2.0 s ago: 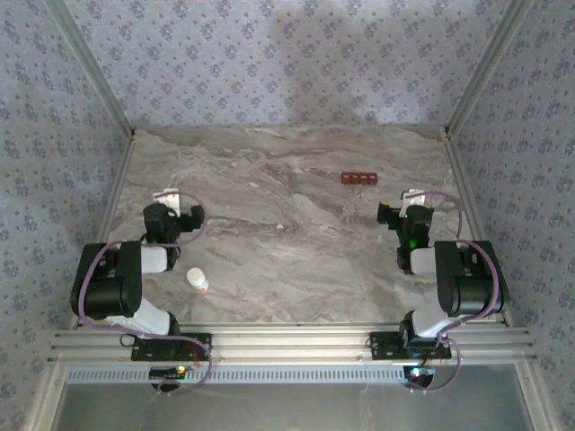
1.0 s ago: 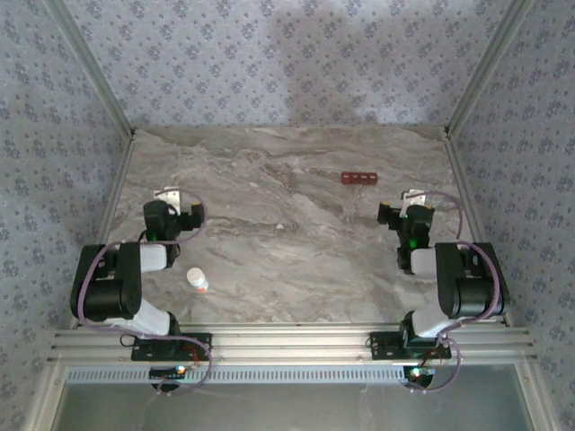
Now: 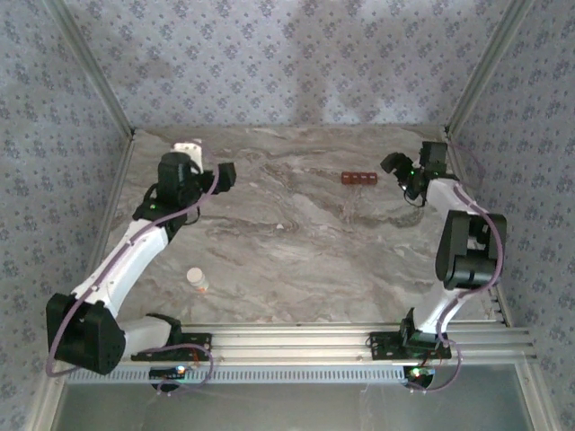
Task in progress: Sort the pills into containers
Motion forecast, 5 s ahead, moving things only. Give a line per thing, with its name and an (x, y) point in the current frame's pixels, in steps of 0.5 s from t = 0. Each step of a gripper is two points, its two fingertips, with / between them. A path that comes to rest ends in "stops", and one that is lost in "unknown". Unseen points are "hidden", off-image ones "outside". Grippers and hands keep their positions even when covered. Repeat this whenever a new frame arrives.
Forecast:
red-brown pill organizer: (359, 178) (359, 178) (359, 178) (350, 178) (328, 189) (311, 208) (308, 212) (308, 212) (308, 213) (304, 219) (302, 222)
robot's left gripper: (197, 167)/(228, 165) (238, 184)/(268, 187) (245, 183)/(275, 187) (247, 186)/(276, 189) (248, 189)/(277, 192) (248, 192)/(277, 195) (246, 197)/(275, 199) (243, 198)/(273, 198) (243, 200)/(272, 200) stops
robot's right gripper: (386, 165)/(402, 183) (373, 151)/(389, 169) (369, 162)/(384, 178) (358, 167)/(370, 177) (333, 180)/(345, 186) (312, 211)/(329, 218) (309, 189)/(328, 195) (303, 189)/(319, 194) (305, 201)/(321, 205) (292, 222)/(308, 225) (297, 197)/(315, 199)

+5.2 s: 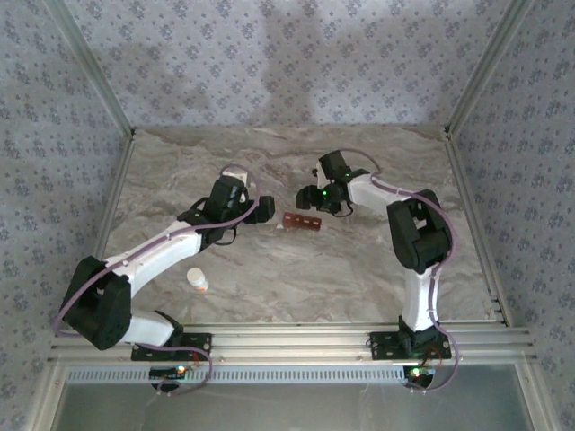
red-brown pill organizer: (302, 222) (300, 224) (295, 231) (294, 231) (294, 231) (294, 231) (294, 231) (294, 231) (296, 214) (295, 207) (292, 206)
robot's left gripper: (240, 204)/(269, 203) (240, 204)/(269, 202) (238, 204)/(267, 199) (224, 202)/(254, 195) (211, 205)/(241, 196) (213, 205)/(243, 196) (215, 206)/(245, 198) (222, 207)/(252, 198) (254, 203)/(275, 189) (273, 194)/(288, 176) (277, 193)/(291, 175)
robot's right gripper: (300, 205)/(316, 208) (299, 222)/(315, 224) (291, 242)/(310, 239) (295, 227)/(326, 218) (288, 235)/(313, 227) (291, 240)/(311, 233) (293, 241)/(309, 235) (293, 239)/(303, 236) (293, 224)/(304, 222) (291, 217)/(301, 216) (288, 217)/(298, 216)

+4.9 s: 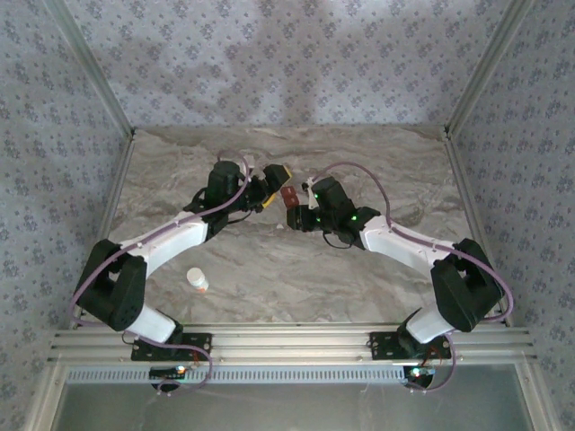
red-brown pill organizer: (293, 206) (289, 209) (287, 210) (285, 212) (291, 221) (296, 231) (298, 233) (308, 229) stops
robot's left gripper: (276, 193)/(290, 175) (278, 193)/(292, 175) (279, 193)/(292, 176) (285, 189)/(299, 172) (260, 185)/(277, 169) (250, 193)/(269, 177) (250, 193)/(269, 177) (250, 194)/(270, 178) (249, 195)/(272, 183) (259, 209)/(288, 212) (261, 216)/(290, 226)
robot's right gripper: (289, 217)/(299, 216) (285, 220)/(295, 219) (284, 221)/(294, 220) (282, 222)/(292, 221) (287, 229)/(297, 226) (296, 242)/(305, 237) (299, 247)/(316, 237) (319, 239)/(339, 234) (326, 222)/(348, 222) (320, 221)/(341, 222) (315, 223)/(335, 225)

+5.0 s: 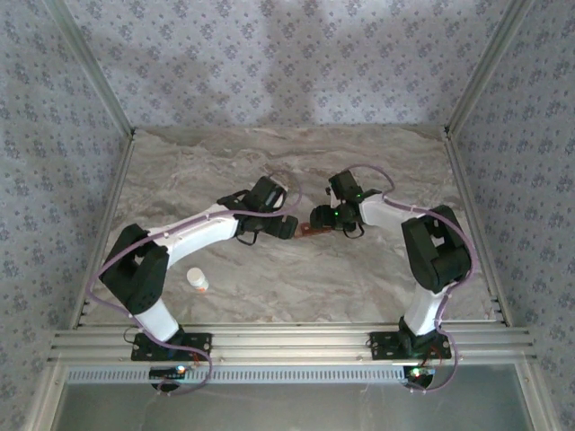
robot's left gripper: (262, 216)/(290, 226) (269, 220)/(296, 233) (270, 223)/(296, 237) (263, 209)/(290, 220) (265, 206)/(292, 217) (268, 196)/(295, 206) (271, 192)/(298, 200) (251, 184)/(281, 185) (208, 197)/(238, 188) (165, 205)/(192, 187) (144, 219)/(165, 195)
robot's right gripper: (315, 223)/(335, 225) (314, 224)/(333, 226) (313, 224)/(332, 226) (313, 224)/(332, 226) (313, 224)/(332, 226) (312, 222)/(332, 226) (308, 224)/(328, 227) (305, 223)/(328, 227) (312, 215)/(340, 218) (239, 226)/(262, 217) (193, 263)/(213, 244)

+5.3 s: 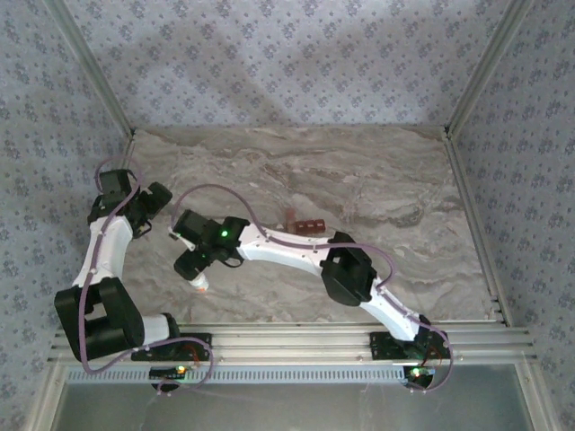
white pill bottle with orange label: (198, 280) (198, 280) (199, 280) (234, 252) (276, 217) (315, 197) (333, 187) (320, 187) (309, 193) (305, 198) (304, 199)
robot's left gripper: (143, 220)/(164, 196) (145, 220)/(165, 197) (145, 220)/(166, 196) (152, 214)/(171, 191) (194, 203)/(217, 187) (247, 200)/(272, 196) (282, 198)/(304, 209) (293, 194)/(310, 215) (298, 190)/(312, 211) (299, 193)/(310, 209) (300, 195)/(309, 210)
robot's right gripper: (185, 268)/(204, 248) (186, 278)/(204, 258) (191, 279)/(200, 267) (208, 271)/(217, 261) (262, 213)/(272, 207) (325, 180)/(336, 180) (331, 176)/(342, 177) (320, 172)/(328, 175) (302, 185)/(311, 186) (300, 186)/(309, 188) (298, 189)/(307, 191)

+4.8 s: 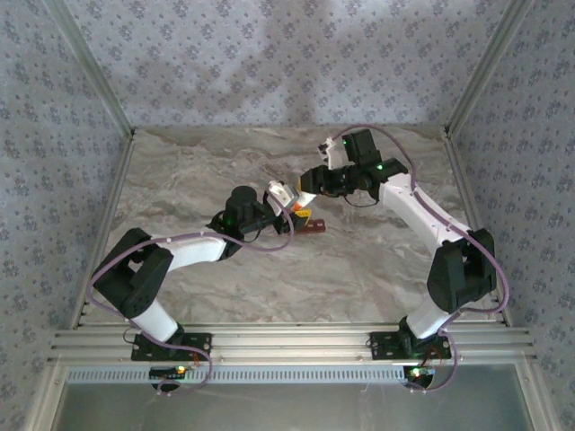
robot's left gripper: (299, 194)/(310, 211) (301, 195)/(309, 207) (296, 193)/(304, 203) (294, 193)/(302, 202) (297, 193)/(305, 203) (298, 194)/(306, 204) stops
robot's right gripper: (299, 187)/(307, 189) (298, 190)/(306, 191) (302, 185)/(320, 190) (320, 171)/(338, 182) (302, 175)/(320, 186) (302, 177)/(312, 183) (302, 180)/(311, 182) (308, 172)/(324, 180) (301, 175)/(316, 186) (300, 176)/(309, 182) (300, 183)/(312, 184)

